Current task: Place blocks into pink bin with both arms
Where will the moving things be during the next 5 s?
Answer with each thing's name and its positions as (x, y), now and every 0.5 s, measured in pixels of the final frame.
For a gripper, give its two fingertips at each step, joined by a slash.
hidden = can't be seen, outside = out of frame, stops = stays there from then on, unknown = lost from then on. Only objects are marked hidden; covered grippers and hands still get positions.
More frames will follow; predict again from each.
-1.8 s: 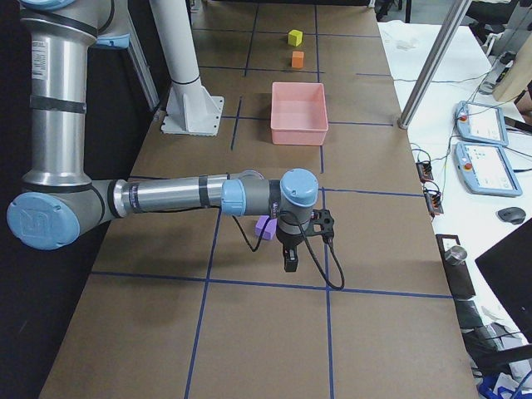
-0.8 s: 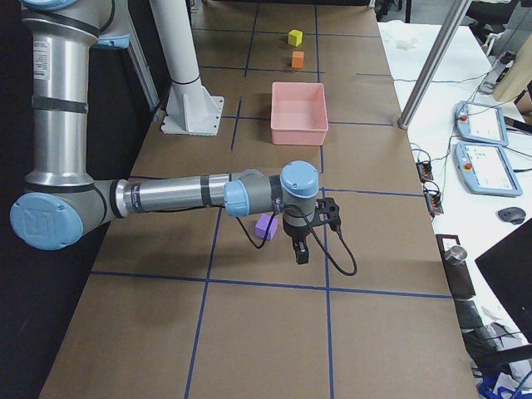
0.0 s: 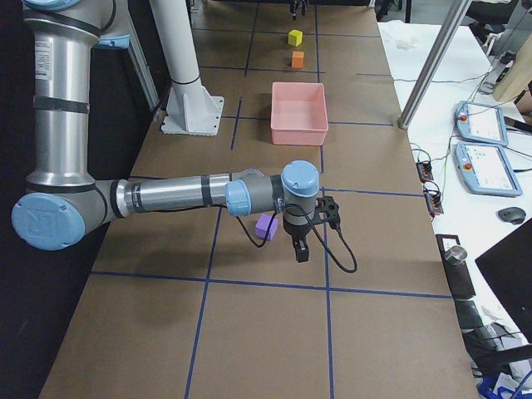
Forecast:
yellow block: (295, 37) (295, 37) (295, 37) (295, 37) (303, 37) (304, 46) (303, 58) (302, 71) (298, 101) (297, 109) (297, 109)
robot's left gripper: (303, 14)/(295, 19) (303, 24)/(295, 30) (300, 29)/(292, 35) (298, 34)/(291, 40) (303, 37)/(299, 40) (319, 27)/(315, 31) (318, 40)/(316, 44) (302, 68)/(301, 73) (296, 71)/(294, 80) stops
robot's right gripper: (293, 231)/(300, 258) (293, 231)/(300, 258) (292, 232)/(299, 259) (291, 233)/(297, 260) (291, 233)/(297, 259) (291, 233)/(298, 259) (292, 232)/(299, 258) (293, 231)/(299, 258) (295, 220)/(304, 245) (306, 191)/(317, 212) (304, 191)/(315, 210)

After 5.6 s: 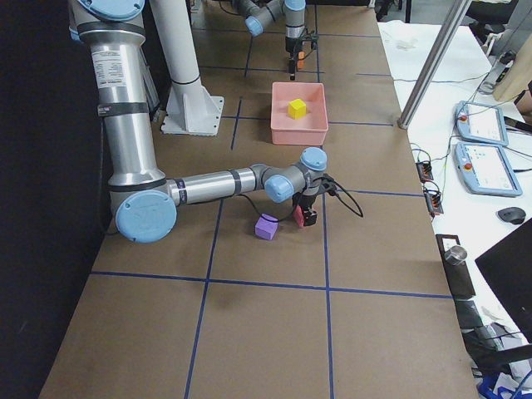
red block: (303, 216) (309, 203) (314, 173) (315, 144) (309, 133) (303, 123) (301, 120) (301, 120) (301, 120) (301, 120) hidden
robot's left gripper: (296, 71)/(294, 80) (296, 70)/(293, 79) (303, 59)/(296, 68) (309, 42)/(300, 50) (310, 32)/(301, 40) (306, 32)/(299, 40) (302, 41)/(300, 49) (301, 49)/(299, 58) (299, 54)/(297, 63) (300, 58)/(298, 63) (304, 55)/(304, 61)
robot's right gripper: (295, 205)/(306, 223) (303, 199)/(310, 211) (313, 174)/(318, 186) (311, 129)/(313, 141) (301, 99)/(300, 109) (298, 89)/(296, 103) (306, 91)/(305, 106) (308, 95)/(308, 110) (306, 98)/(306, 113) (309, 101)/(310, 117) (312, 124)/(317, 140)

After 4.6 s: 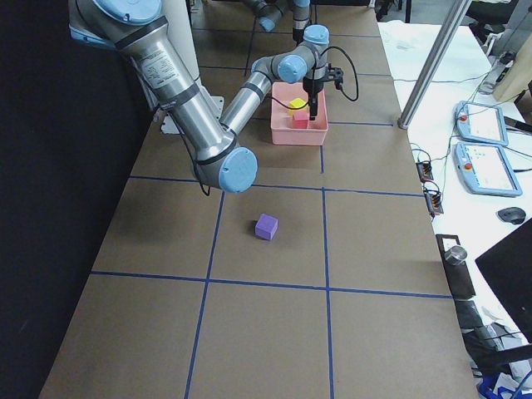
orange block: hidden hidden (308, 72) (309, 80) (311, 90) (313, 101) stops
purple block: (266, 227) (266, 227) (266, 227) (266, 227) (266, 227) (266, 227) (266, 227) (266, 228) (267, 223) (269, 215) (275, 192)
robot's left gripper: (301, 58)/(299, 63) (305, 55)/(305, 60) (308, 66)/(309, 71) (307, 69)/(309, 79) (307, 69)/(309, 79) (307, 68)/(309, 79) (307, 68)/(308, 78) (306, 67)/(307, 77) (306, 67)/(307, 77) (305, 67)/(306, 77) (305, 56)/(302, 66)
robot's right gripper: (311, 105)/(312, 120) (312, 133)/(318, 149) (300, 165)/(308, 184) (287, 184)/(296, 203) (277, 197)/(293, 213) (264, 206)/(282, 219) (253, 217)/(273, 229) (254, 221)/(274, 233) (255, 223)/(274, 235) (259, 221)/(271, 230) (268, 194)/(277, 205)

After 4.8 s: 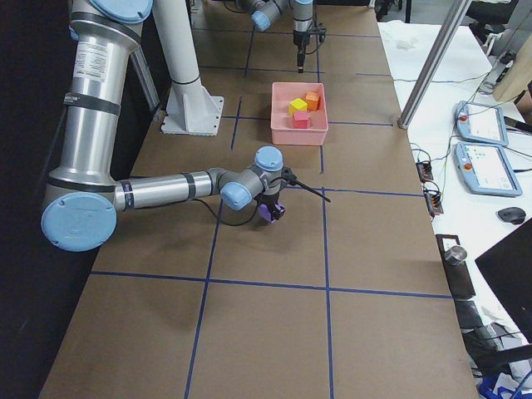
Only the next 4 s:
purple block: (270, 211) (282, 166) (294, 120) (294, 109) (290, 114) (285, 119) stops
robot's left gripper: (304, 62)/(302, 73) (312, 44)/(307, 54) (323, 21)/(317, 29) (323, 17)/(317, 24) (323, 17)/(317, 24) (324, 8)/(318, 16) outside/(319, 0) outside outside
robot's right gripper: (262, 208)/(273, 218) (281, 167)/(286, 179) (293, 113)/(293, 125) (289, 91)/(287, 101) (290, 90)/(288, 105) (307, 114)/(312, 131) (314, 171)/(325, 192) (287, 224)/(297, 251) (277, 235)/(284, 264)

